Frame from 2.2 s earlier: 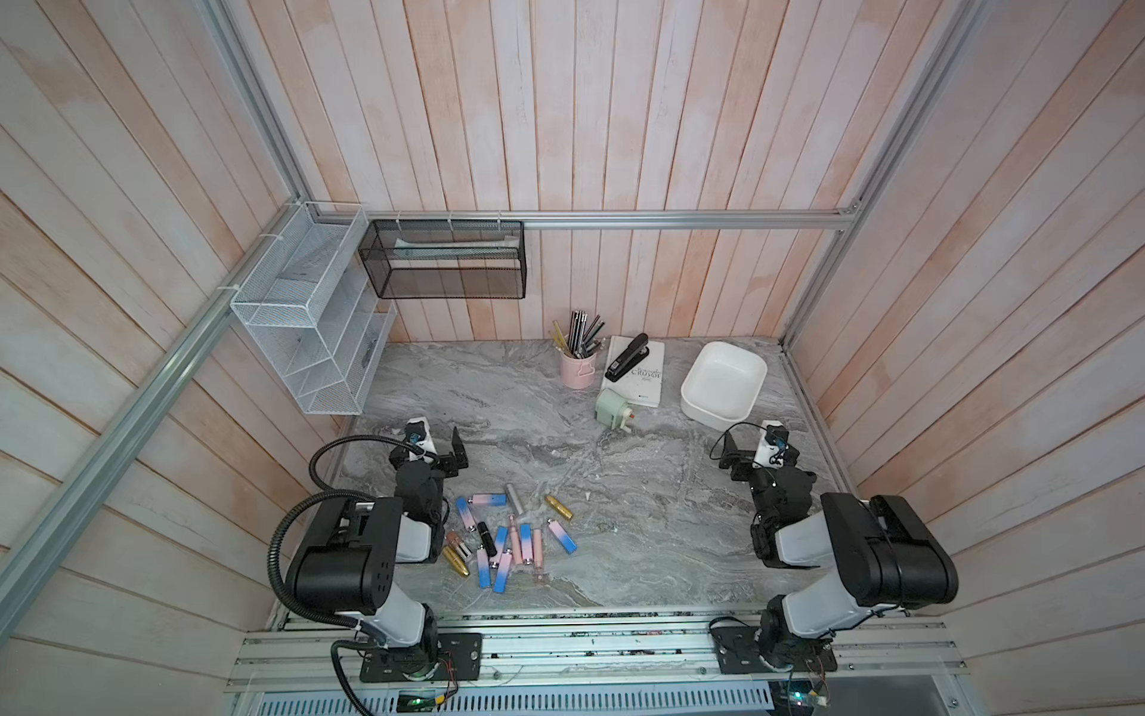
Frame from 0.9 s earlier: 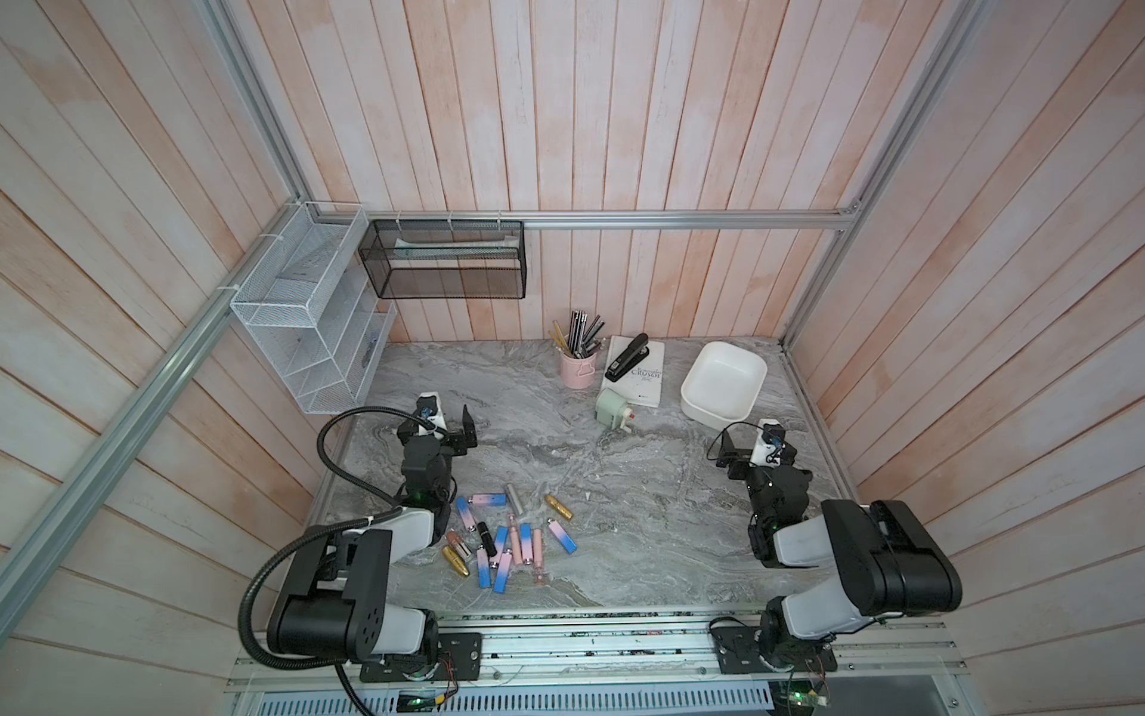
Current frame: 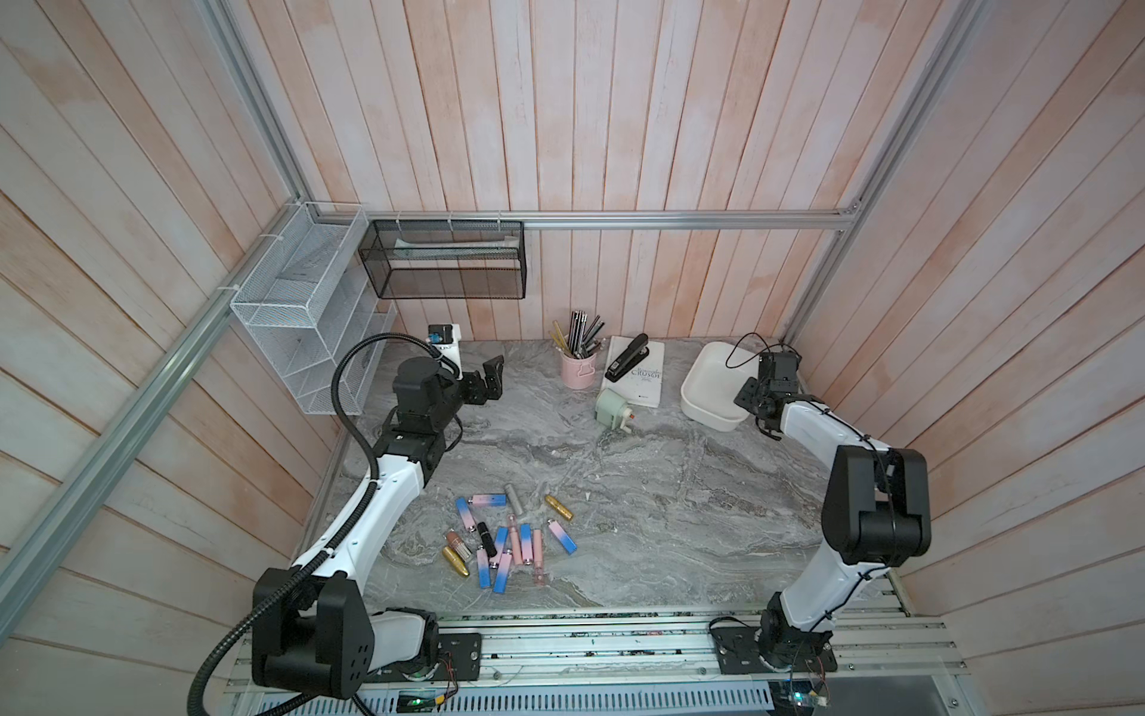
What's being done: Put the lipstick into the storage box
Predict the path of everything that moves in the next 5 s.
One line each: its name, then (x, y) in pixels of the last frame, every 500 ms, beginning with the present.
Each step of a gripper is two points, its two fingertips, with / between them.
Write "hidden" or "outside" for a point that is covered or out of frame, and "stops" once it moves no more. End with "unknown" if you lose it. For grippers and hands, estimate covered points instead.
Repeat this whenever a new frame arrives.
white storage box: (721, 387) (714, 385) (692, 419) (673, 476) stops
gold lipstick: (558, 507) (558, 507) (558, 507) (558, 507) (558, 507) (558, 507) (558, 507) hidden hidden hidden (673, 498)
robot's left gripper: (458, 357)/(502, 358) (470, 375)/(512, 377) (478, 378)/(519, 380) (512, 407)/(553, 411) (493, 434)/(537, 429) (453, 460)/(496, 442) (443, 460)/(487, 442) (439, 472)/(484, 454) (443, 472)/(487, 455) (466, 471)/(508, 455) (502, 483)/(543, 473)
robot's right gripper: (745, 392)/(767, 404) (735, 412)/(740, 415) (723, 445)/(727, 447) (701, 515)/(720, 526) (670, 489)/(692, 495) (580, 497)/(597, 491) (558, 507)/(574, 499) (555, 515)/(566, 508) (561, 510)/(569, 506) (622, 451)/(631, 449) (674, 486)/(685, 486)

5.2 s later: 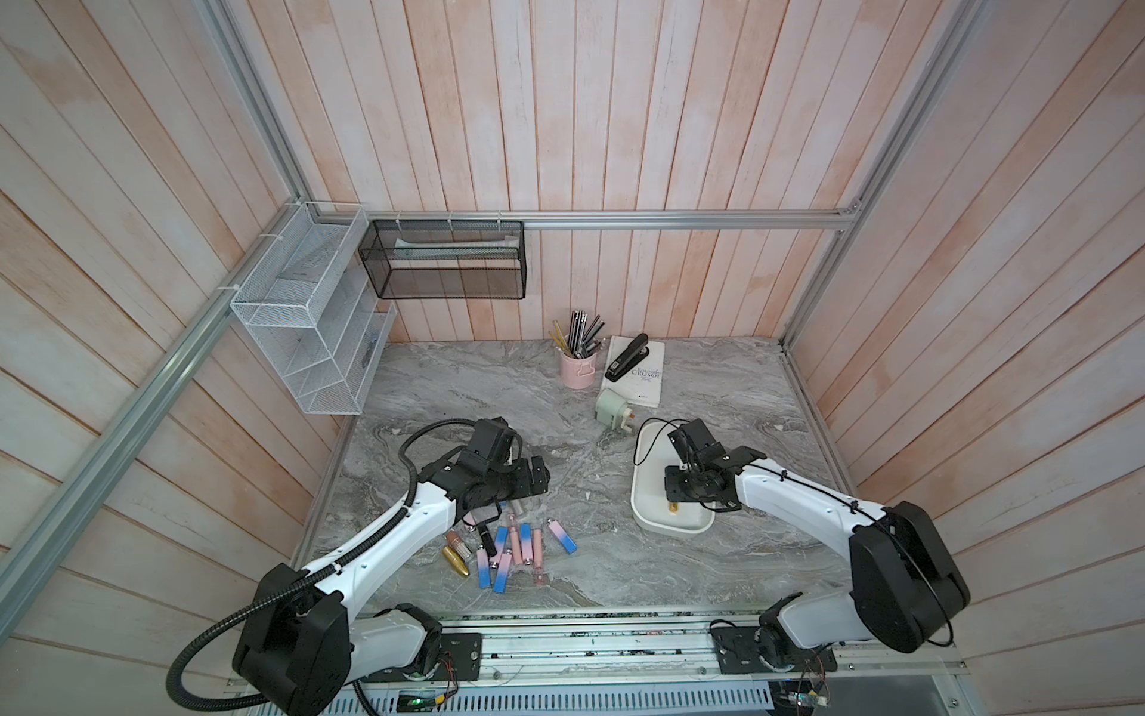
gold lipstick: (673, 498) (673, 498) hidden (673, 496) (673, 496) (673, 496) (676, 496) (698, 512) stops
pink and blue lipstick: (562, 537) (562, 537) (562, 537) hidden hidden hidden hidden (678, 501) stops
robot's left gripper: (507, 486)/(549, 476) (459, 474)/(498, 455) (440, 474)/(479, 453) (436, 478)/(476, 458) (437, 479)/(477, 458) (442, 475)/(481, 454) (464, 470)/(498, 452) (478, 473)/(513, 457) (478, 490)/(505, 478) (508, 509)/(537, 500) (505, 505)/(534, 497)
robot's right gripper: (668, 488)/(685, 488) (606, 477)/(626, 472) (565, 535)/(583, 525) (556, 546)/(571, 538) (563, 541)/(572, 536) (586, 477)/(596, 474) (665, 463)/(677, 463) (664, 469)/(678, 469) (622, 450)/(640, 448) (615, 453)/(658, 452) (636, 458)/(681, 458)

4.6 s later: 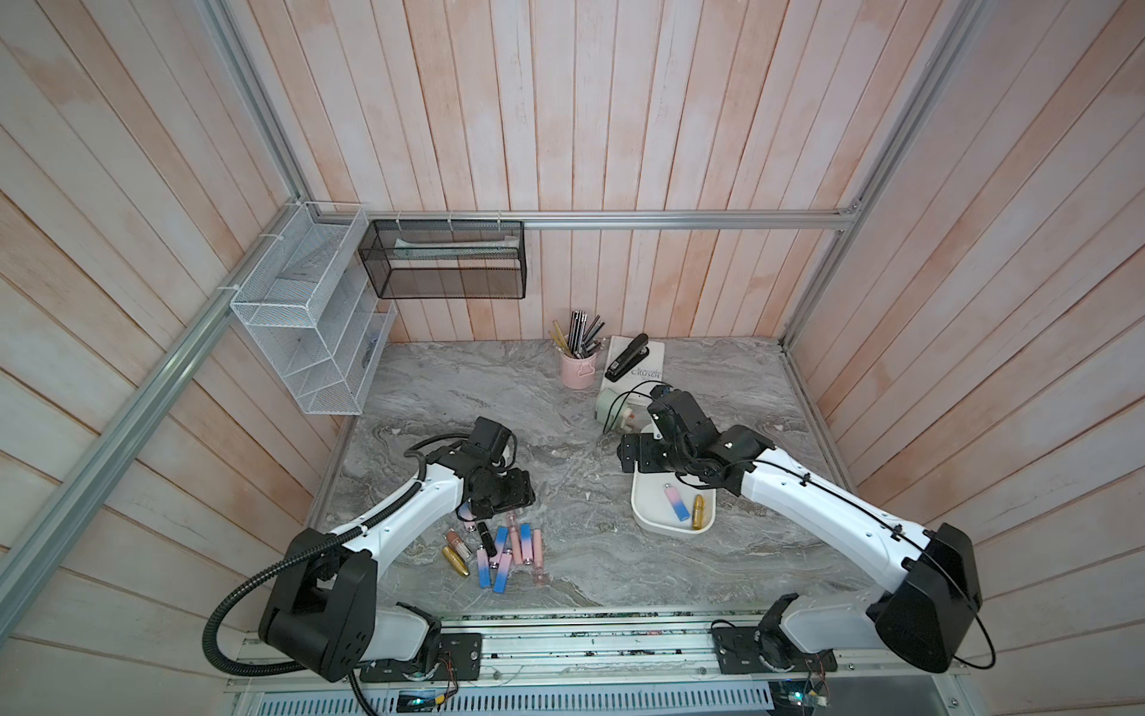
white storage box: (673, 478) (673, 478) (673, 478) (673, 478) (673, 478) (673, 478) (673, 479) (673, 479) (664, 479) (643, 476) (630, 474)
gold lipstick: (698, 512) (698, 512) (698, 512) (698, 512) (698, 512) (698, 512) (697, 512) (696, 512) (688, 509) (670, 501) (658, 496)
pink and blue lipstick: (676, 503) (676, 503) (676, 503) (676, 503) (676, 503) (676, 503) (676, 503) (676, 503) (670, 501) (654, 497) (644, 494)
silver lipstick: (513, 499) hidden hidden hidden hidden (566, 444) (605, 456) (644, 467) (656, 472) (629, 467) (611, 462)
robot's left gripper: (505, 507)/(535, 499) (505, 506)/(533, 498) (506, 505)/(534, 497) (514, 496)/(530, 492) (520, 492)/(529, 490) (570, 419)/(580, 418) (649, 435)/(658, 436) (671, 461)/(681, 463) (661, 465)/(683, 469) (552, 451)/(576, 452) (478, 488)/(512, 488)
robot's right gripper: (618, 451)/(662, 450) (639, 459)/(684, 459) (648, 462)/(694, 463) (653, 463)/(699, 465) (653, 463)/(699, 464) (664, 460)/(711, 466) (696, 472)/(744, 484) (703, 481)/(753, 494) (702, 480)/(752, 493) (681, 471)/(729, 479) (652, 466)/(697, 469)

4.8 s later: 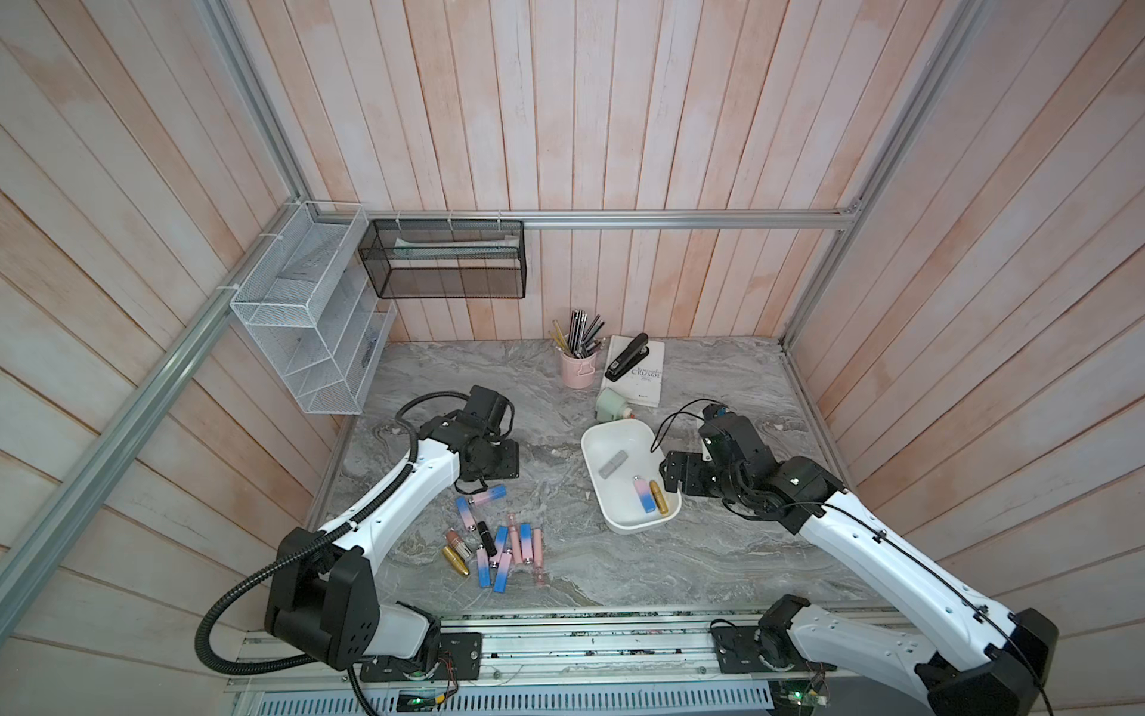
pink and blue lipstick: (488, 494) hidden hidden hidden hidden hidden (623, 476) stops
robot's left gripper: (489, 469)/(517, 467) (469, 487)/(506, 490) (479, 500)/(506, 503) (499, 492)/(507, 493) (569, 418)/(577, 419) (634, 467)/(642, 470) (613, 464)/(639, 475) (471, 399)/(509, 389) (442, 438)/(483, 423) (432, 445)/(475, 428) (428, 451)/(471, 434)
robot's right gripper: (661, 468)/(707, 472) (653, 464)/(697, 466) (668, 469)/(714, 473) (668, 472)/(714, 476) (666, 471)/(712, 475) (675, 470)/(721, 476) (677, 474)/(724, 481) (623, 495)/(657, 492) (552, 534)/(578, 524) (537, 560)/(559, 550) (534, 571)/(552, 561)

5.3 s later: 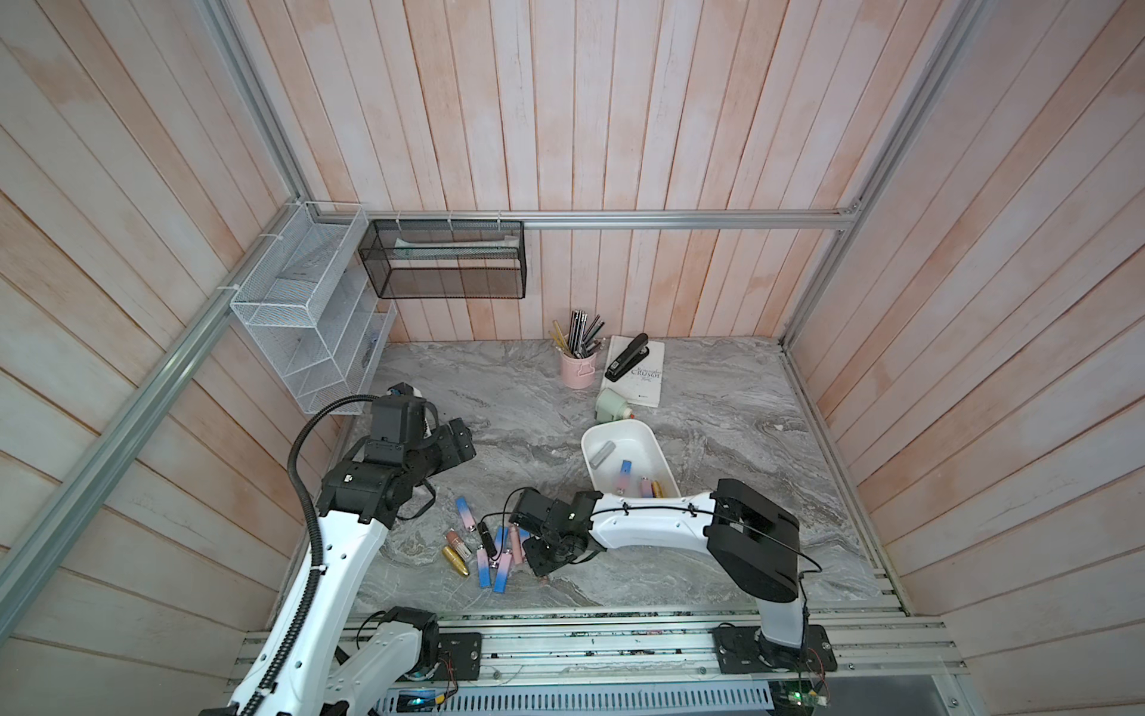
robot's left gripper: (426, 452)/(469, 434) (428, 449)/(471, 431) (429, 445)/(472, 427) (435, 437)/(476, 419) (444, 448)/(484, 430) (437, 434)/(479, 417) (403, 449)/(446, 426) (409, 461)/(450, 437) (409, 462)/(450, 438) (410, 463)/(451, 440) (442, 483)/(477, 460)
robot's right gripper: (532, 566)/(547, 558) (543, 559)/(551, 555) (558, 526)/(566, 522) (618, 467)/(629, 465) (633, 475)/(650, 471) (556, 480)/(582, 467) (531, 529)/(549, 519) (518, 545)/(535, 535) (523, 546)/(533, 540) (541, 512)/(551, 507) (597, 464)/(609, 461)

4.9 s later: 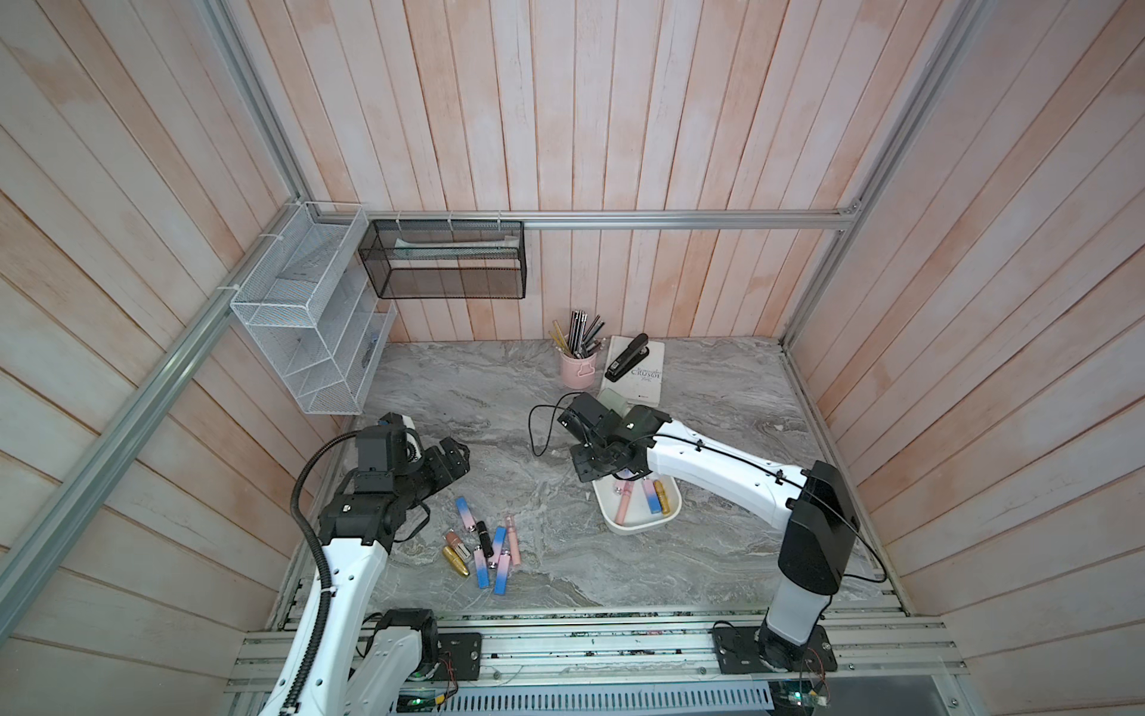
slim pink lipstick: (513, 544) (513, 544) (513, 544) (513, 544) (513, 544) (513, 544) (513, 544) (529, 537) (580, 461) (620, 476) (623, 489)
robot's left gripper: (432, 474)/(468, 450) (460, 488)/(496, 468) (470, 490)/(508, 473) (505, 514)/(543, 505) (515, 535)/(554, 525) (509, 538)/(548, 526) (510, 541)/(542, 531) (526, 533)/(532, 531) (576, 441)/(583, 440) (625, 470)/(632, 471) (613, 466)/(640, 471)
robot's right gripper: (585, 464)/(596, 461) (617, 465)/(628, 462) (602, 469)/(620, 464) (606, 446)/(648, 437) (628, 468)/(673, 461) (639, 479)/(684, 472) (646, 478)/(691, 471) (650, 480)/(696, 473) (651, 471)/(697, 466) (667, 467)/(715, 468) (675, 470)/(725, 475)

